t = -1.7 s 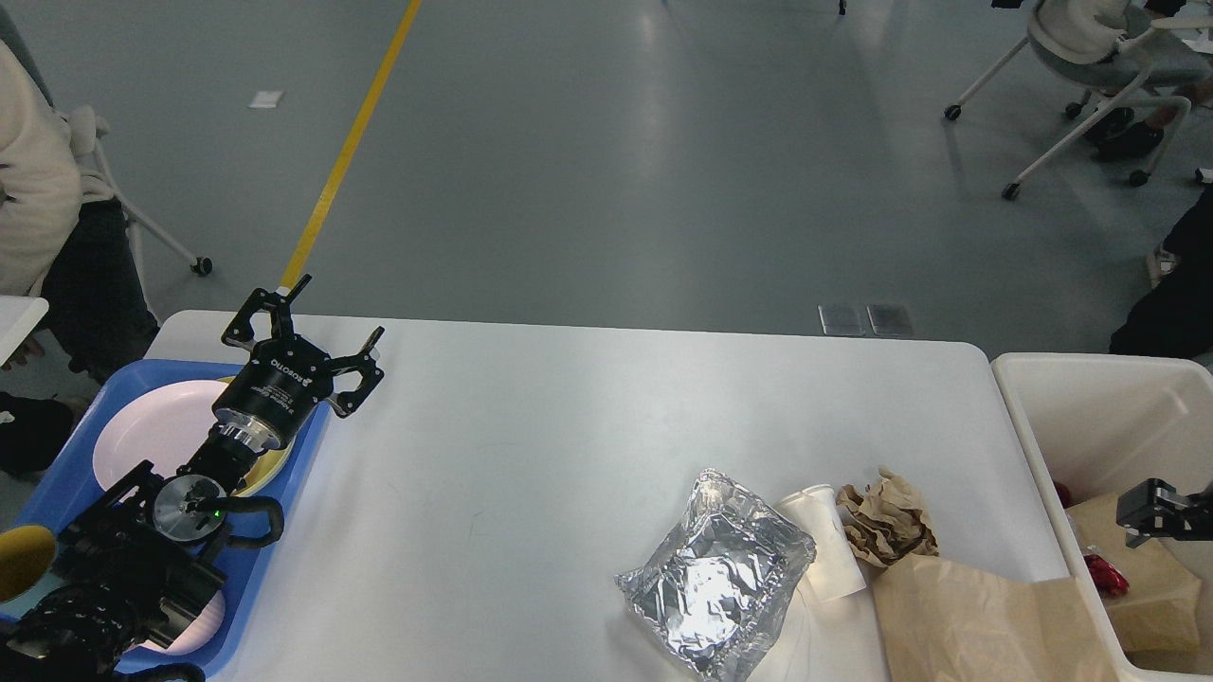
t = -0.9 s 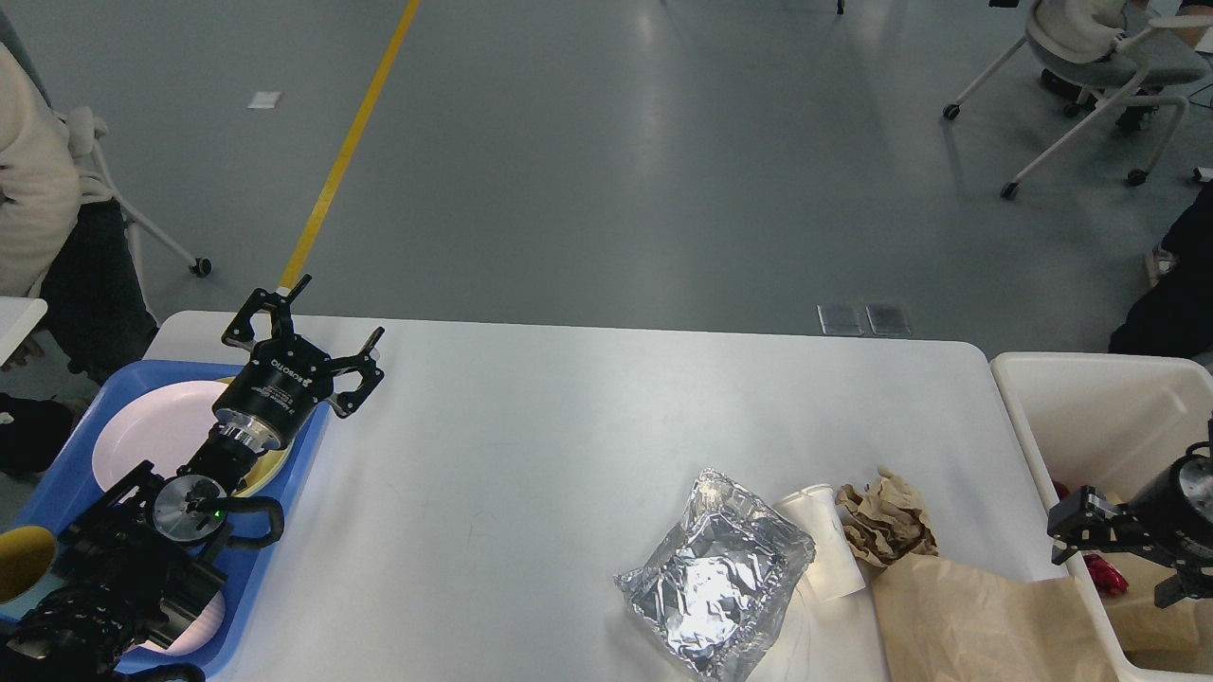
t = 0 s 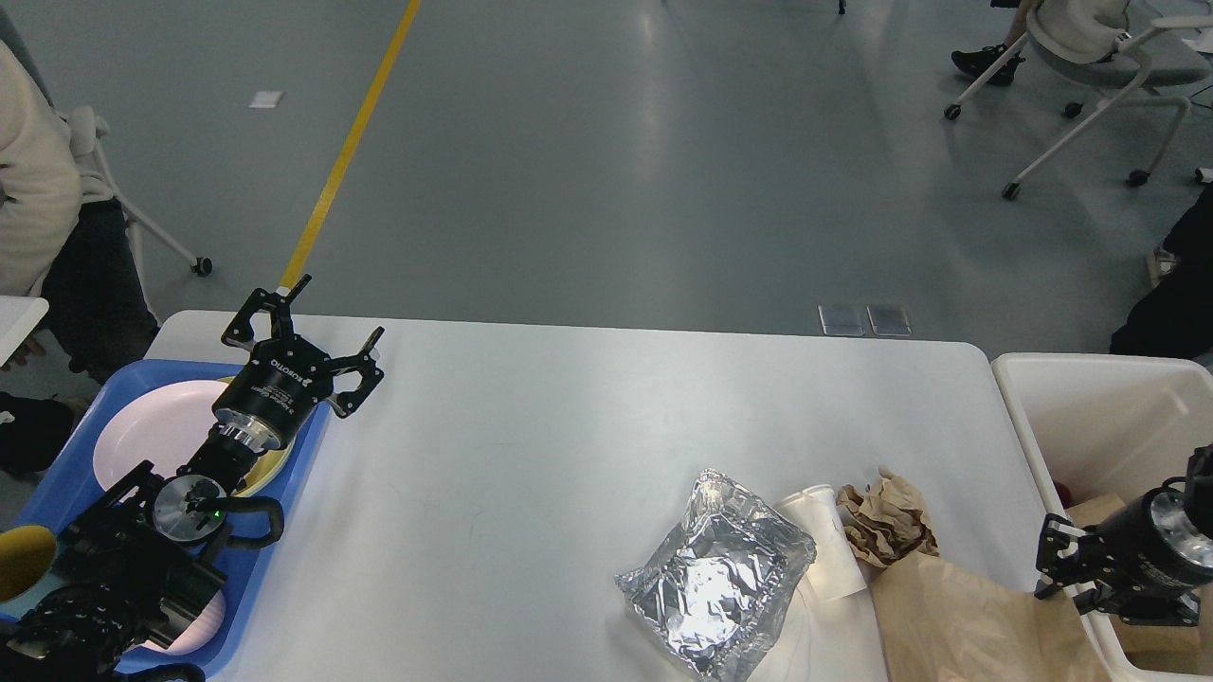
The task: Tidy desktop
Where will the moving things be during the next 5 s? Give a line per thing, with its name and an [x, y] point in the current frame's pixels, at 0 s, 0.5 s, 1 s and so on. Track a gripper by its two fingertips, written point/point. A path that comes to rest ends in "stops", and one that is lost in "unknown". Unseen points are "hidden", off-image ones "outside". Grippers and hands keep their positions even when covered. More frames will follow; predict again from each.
flat brown paper bag: [989, 633] [989, 636] [1032, 627] [1113, 557] [1159, 401] [1179, 374] [1205, 360] [1183, 447] [1161, 534] [1158, 587] [1159, 599]
robot's right gripper: [1054, 603]/[1055, 603] [1082, 620]/[1082, 620] [1100, 619]/[1100, 619] [1187, 489]/[1187, 489] outside outside outside outside outside outside outside

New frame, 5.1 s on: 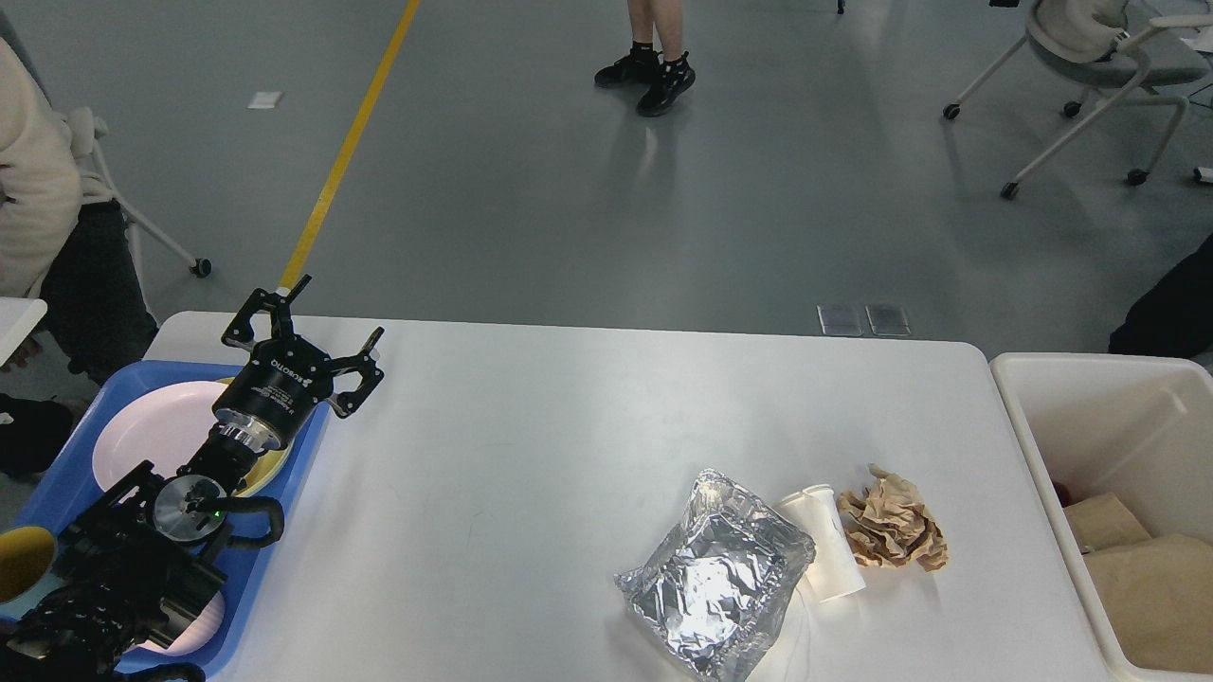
crumpled brown paper ball: [893, 521] [893, 521] [893, 521] [894, 523] [896, 526] [904, 533] [913, 537] [940, 501] [972, 311] [1074, 233] [1175, 250]
robot's right gripper: outside [1199, 80]/outside [912, 119]/[1009, 124] [838, 387]/[919, 390] [844, 492]/[916, 499] [882, 499]/[910, 505] [917, 532]/[917, 532] [950, 495]/[950, 495] [980, 313]/[980, 313] [1093, 190]/[1093, 190] outside

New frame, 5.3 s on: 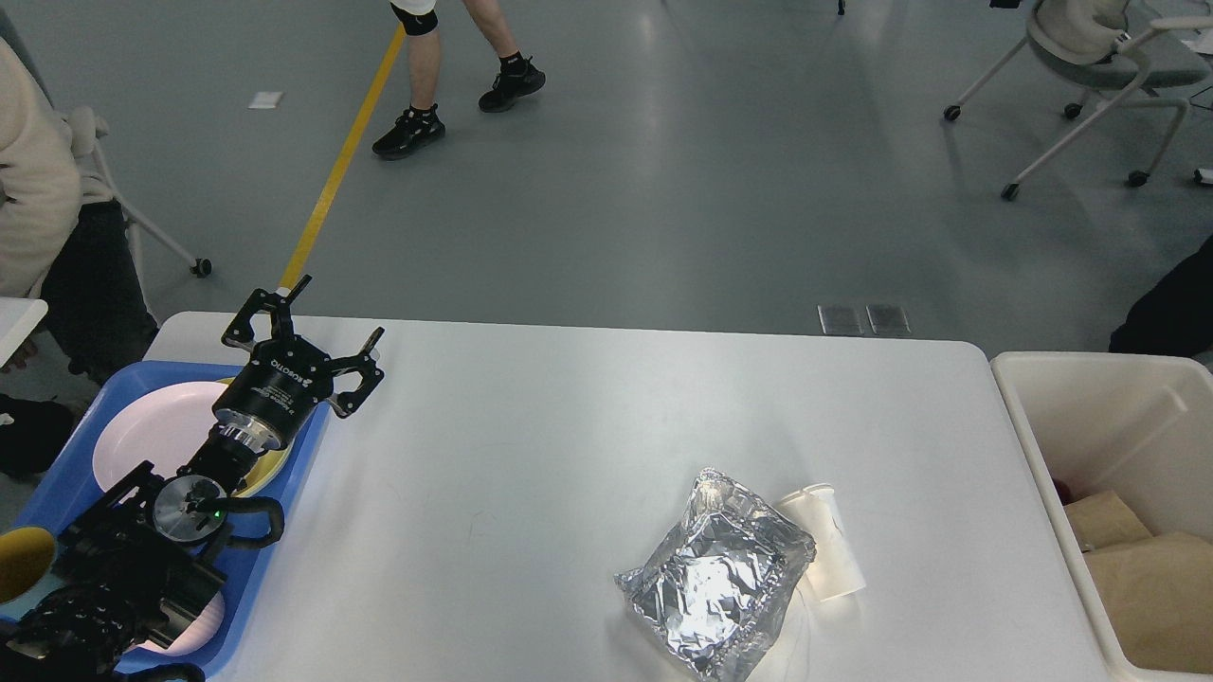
crumpled brown paper ball: hidden [1209, 449] [1148, 514] hidden hidden hidden hidden hidden hidden hidden hidden
robot's right gripper: outside outside outside outside outside outside [1019, 111]/[1115, 126] [867, 255]/[949, 258] [799, 422]/[869, 431] [767, 462]/[831, 484] [724, 433]/[785, 459]

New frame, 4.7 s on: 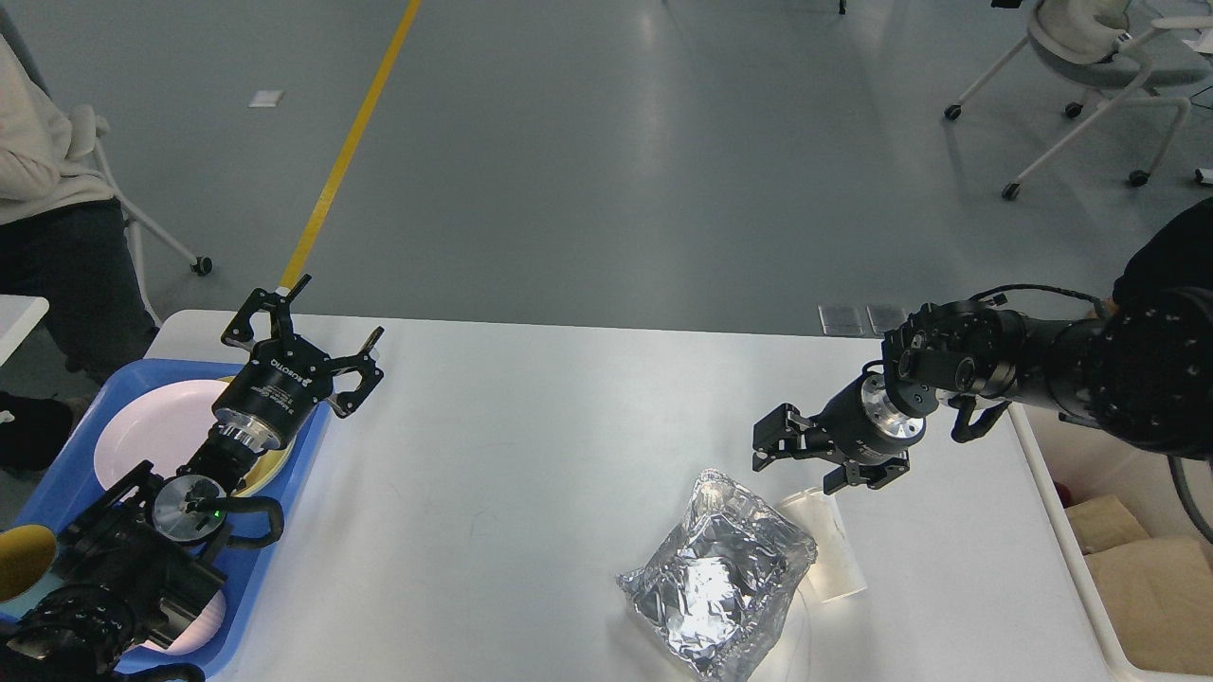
white paper cup: [823, 542] [823, 542] [823, 542] [823, 542] [830, 551] [835, 568] [838, 604] stops
robot's right gripper: [758, 466]/[823, 486] [735, 438]/[797, 462] [794, 454]/[859, 477] [804, 465]/[867, 489] [821, 486]/[882, 511] [840, 507]/[850, 511] [850, 515]/[850, 515] [840, 488]/[874, 501] [878, 441]/[943, 441] [953, 494]/[1019, 469] [964, 463]/[1036, 435]

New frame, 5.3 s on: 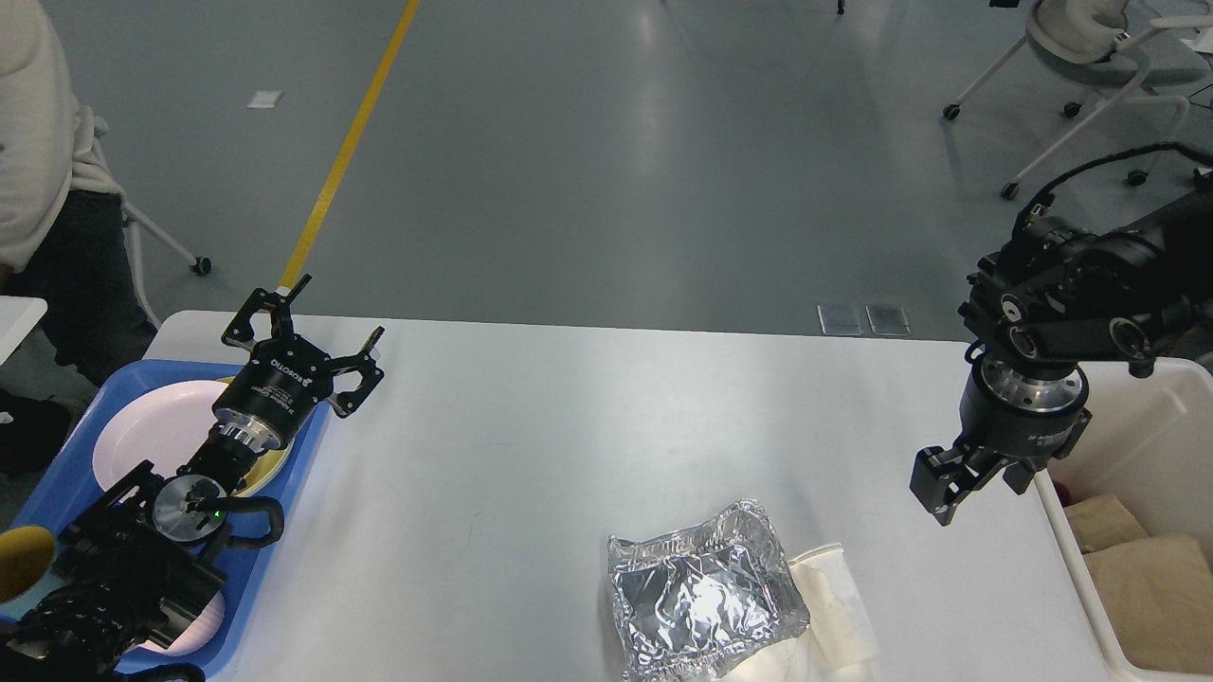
robot's right gripper: [940, 522]/[1007, 493] [877, 592]/[938, 569] [875, 600]/[935, 580] [874, 608]/[934, 585] [851, 590]/[910, 570] [850, 579]/[910, 563] [859, 582]/[921, 567] [886, 568]/[950, 556] [849, 582]/[917, 578] [787, 555]/[854, 559] [786, 566]/[850, 578]

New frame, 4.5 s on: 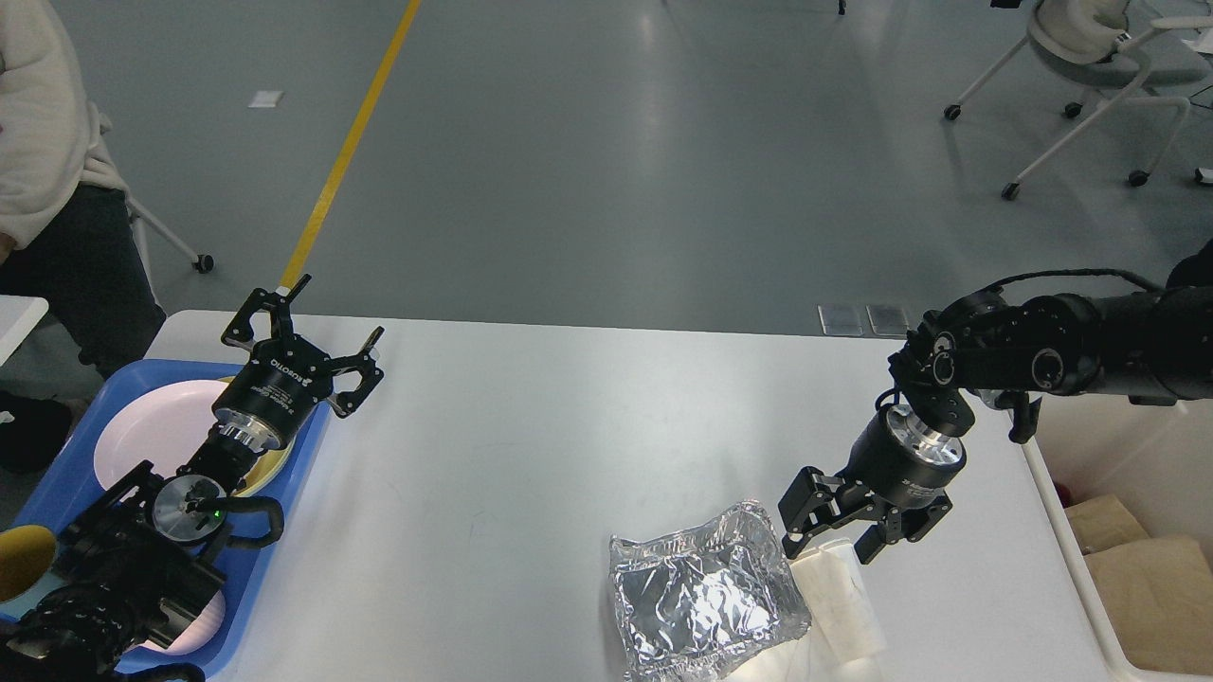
white paper cup: [838, 599] [838, 601] [838, 602] [836, 595] [842, 597] [865, 588] [916, 414] [1001, 229] hidden hidden hidden
robot's right gripper: [787, 556]/[853, 560] [786, 565]/[850, 577] [812, 574]/[875, 591] [816, 552]/[861, 568] [837, 576]/[845, 579] [864, 576]/[864, 576] [925, 428]/[925, 428] [1005, 174]/[1005, 174] [1180, 190]/[1180, 190] outside outside

